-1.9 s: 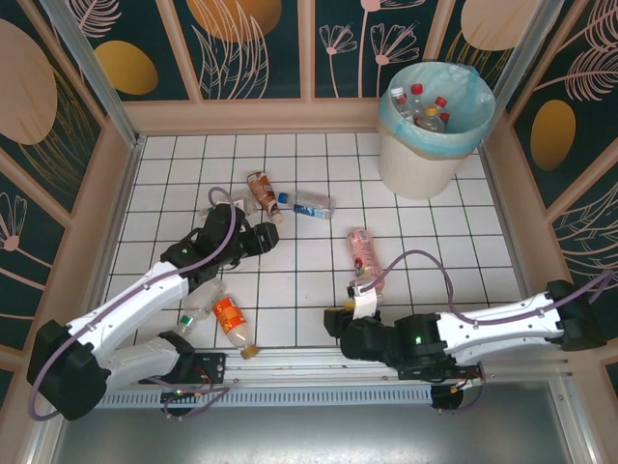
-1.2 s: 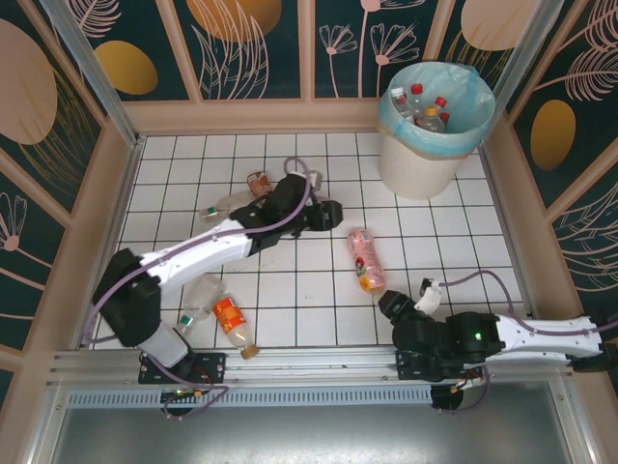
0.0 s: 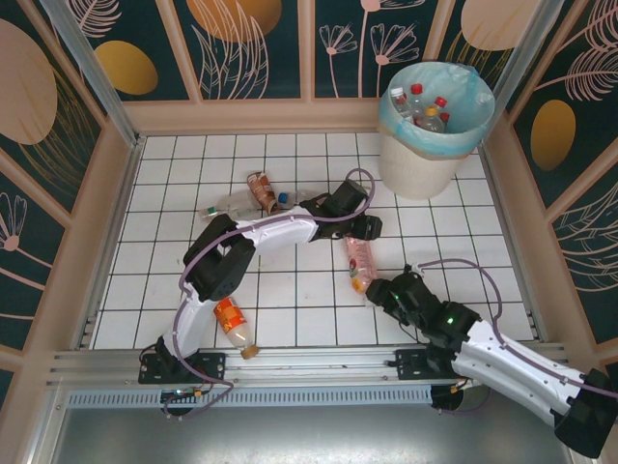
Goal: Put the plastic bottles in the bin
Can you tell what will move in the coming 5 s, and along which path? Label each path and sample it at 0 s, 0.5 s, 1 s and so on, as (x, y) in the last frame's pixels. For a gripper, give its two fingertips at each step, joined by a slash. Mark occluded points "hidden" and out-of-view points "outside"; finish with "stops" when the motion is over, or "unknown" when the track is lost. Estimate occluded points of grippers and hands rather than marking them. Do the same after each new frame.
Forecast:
pink-label bottle: (361, 267) (352, 265) (353, 268) (352, 267) (337, 233) (305, 213) (304, 226) (301, 237) (300, 248) (303, 250) (310, 229)
robot's left gripper: (359, 226)/(376, 229) (353, 224)/(371, 227) (344, 233)/(362, 235) (341, 234)/(359, 236) (294, 154)/(330, 166) (264, 177)/(288, 213) (286, 197)/(295, 235) (283, 204)/(291, 241) (280, 217)/(281, 252) (282, 223)/(283, 243) (285, 213)/(295, 235)
robot's right gripper: (371, 288)/(387, 298) (353, 293)/(365, 300) (345, 298)/(356, 304) (350, 299)/(355, 302) (348, 262)/(354, 264) (324, 249)/(331, 248) (323, 262)/(329, 261) (325, 267)/(332, 266) (324, 273)/(330, 271) (328, 270)/(337, 267) (336, 215)/(352, 205)

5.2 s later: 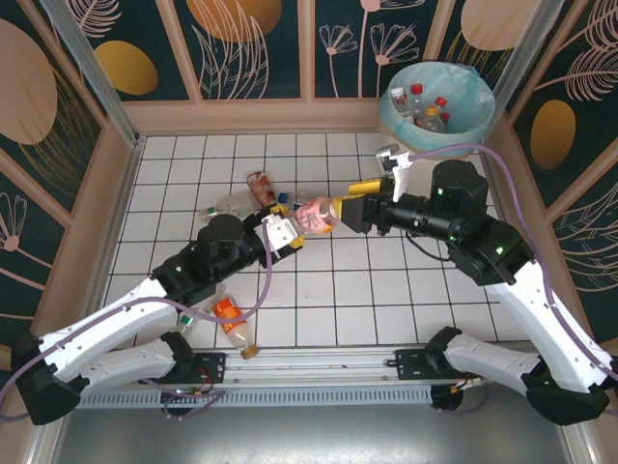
pink-label bottle: (314, 217) (313, 201) (352, 151) (391, 104) hidden hidden hidden hidden hidden (451, 132) (451, 132)
robot's left gripper: (288, 212)/(301, 232) (289, 210)/(303, 229) (289, 204)/(309, 230) (281, 190)/(311, 222) (278, 196)/(308, 226) (278, 199)/(308, 228) (277, 202)/(308, 229) (257, 196)/(294, 215) (227, 192)/(268, 193) (208, 209)/(239, 195) (210, 225)/(240, 211)
robot's right gripper: (335, 202)/(349, 190) (322, 185)/(332, 176) (326, 177)/(328, 176) (438, 62)/(449, 62) (459, 82)/(470, 83) (453, 99)/(463, 101) (447, 114)/(456, 116) (427, 107)/(463, 115) (384, 111)/(420, 113) (271, 262)/(291, 244) (252, 363)/(268, 332)

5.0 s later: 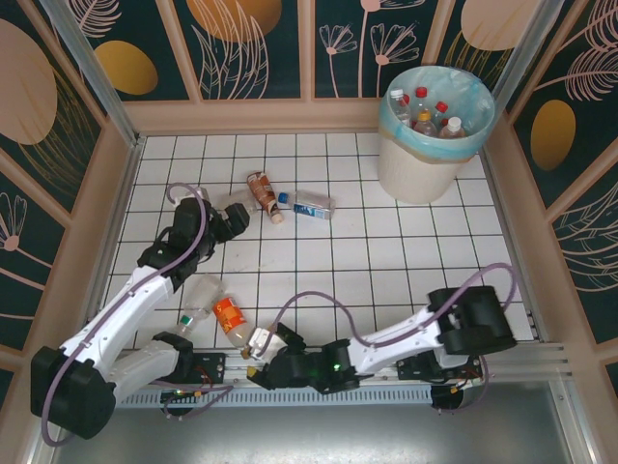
orange-label bottle: (234, 324) (234, 324) (234, 324) (238, 323) (267, 296) (294, 286) (298, 268) (301, 255) (295, 257) (282, 268) (278, 265)
robot's left gripper: (210, 225)/(240, 211) (209, 227)/(238, 213) (207, 225)/(237, 212) (201, 219)/(233, 208) (216, 185)/(247, 189) (246, 192)/(273, 219) (241, 211)/(262, 244) (250, 219)/(265, 254) (271, 226)/(280, 262) (273, 242)/(276, 266) (268, 243)/(272, 263)
robot's right gripper: (252, 363)/(268, 332) (241, 355)/(259, 330) (253, 348)/(266, 331) (261, 342)/(270, 331) (285, 322)/(296, 312) (310, 314)/(321, 306) (314, 296)/(324, 290) (318, 284)/(328, 280) (315, 283)/(324, 279) (305, 292)/(313, 288) (306, 281)/(313, 278)

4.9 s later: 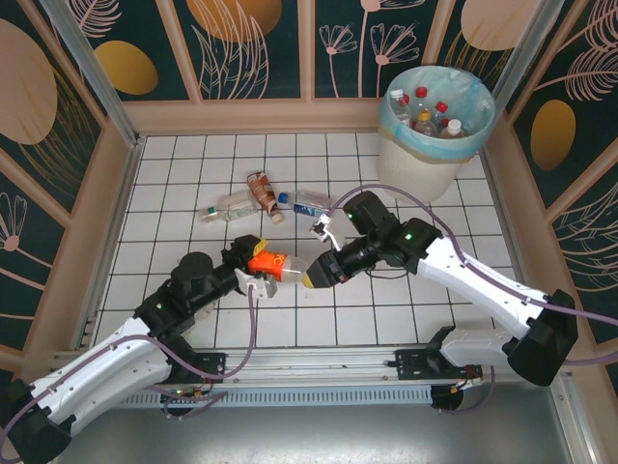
pink-label bottle: (451, 132) (451, 132) (451, 132) (451, 132) (451, 132) hidden hidden hidden hidden hidden (442, 145)
orange-label bottle: (278, 267) (278, 256) (280, 240) (282, 224) (285, 218) (386, 103) hidden hidden hidden hidden hidden
robot's left gripper: (268, 242)/(273, 263) (265, 237)/(272, 259) (267, 226)/(278, 248) (267, 214)/(282, 235) (256, 203)/(284, 238) (272, 169)/(306, 196) (299, 157)/(332, 180) (307, 171)/(337, 194) (304, 170)/(335, 192) stops
robot's right gripper: (306, 282)/(313, 278) (308, 262)/(317, 257) (313, 229)/(326, 218) (305, 215)/(310, 210) (313, 205)/(316, 204) (397, 100)/(409, 99) (442, 66)/(456, 67) (438, 91)/(450, 90) (442, 99)/(454, 99) (439, 121)/(451, 121) (422, 105)/(449, 107)

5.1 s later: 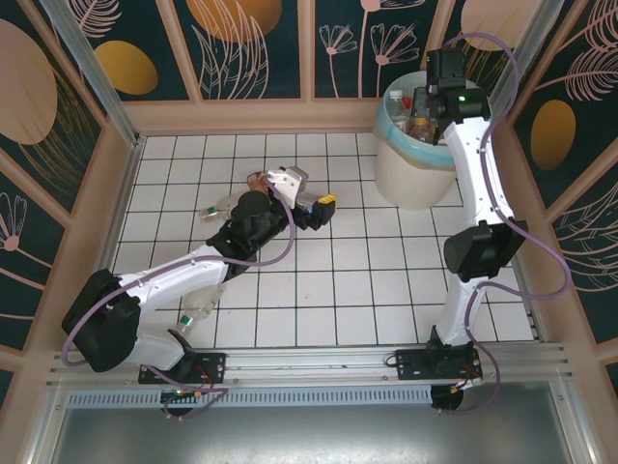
brown-label bottle: (264, 194) hidden hidden hidden (264, 194) (265, 195) (268, 197) (271, 201) (272, 207) (274, 213) (272, 216)
robot's left gripper: (302, 174)/(333, 194) (298, 167)/(331, 183) (269, 181)/(305, 186) (219, 231)/(254, 222) (211, 241)/(239, 225) (211, 238)/(239, 224) (209, 237)/(237, 224) (206, 226)/(235, 213) (213, 220)/(242, 208) (251, 207)/(270, 196) (260, 195)/(268, 190)
robot's right gripper: (424, 104)/(450, 105) (394, 103)/(418, 103) (341, 155)/(363, 151) (281, 223)/(298, 211) (272, 231)/(287, 223) (273, 224)/(289, 218) (276, 219)/(283, 216) (286, 230)/(293, 226) (297, 240)/(304, 237) (295, 241)/(301, 237) (291, 248)/(296, 243)

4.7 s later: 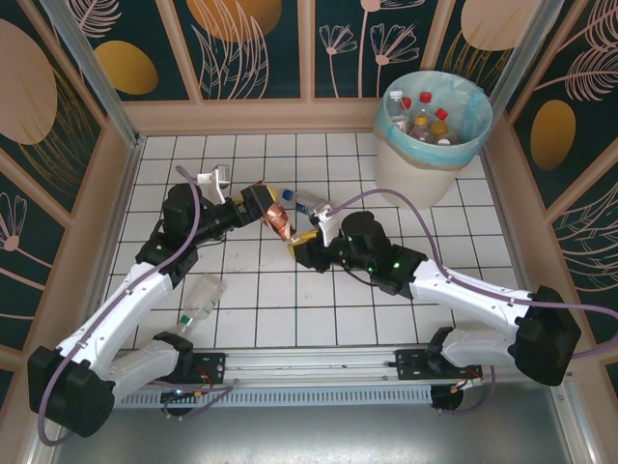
brown-label bottle: (275, 216) (270, 217) (243, 202) (229, 195) (220, 191) (217, 188) (295, 122) (406, 93) hidden hidden hidden
robot's left gripper: (257, 201)/(274, 192) (256, 197)/(261, 191) (219, 187)/(221, 179) (206, 183)/(204, 175) (198, 182)/(193, 175) (197, 188)/(185, 173) (179, 175)/(191, 161) (254, 194)/(275, 192) (254, 191)/(278, 190) (251, 195)/(275, 194) (249, 195)/(274, 193)
robot's right gripper: (292, 246)/(297, 241) (290, 247)/(296, 241) (286, 210)/(301, 201) (267, 195)/(274, 189) (254, 196)/(259, 192) (256, 191)/(258, 189) (318, 107)/(328, 106) (433, 88)/(445, 90) (450, 101)/(471, 103) (417, 118)/(443, 121) (442, 123)/(457, 127)

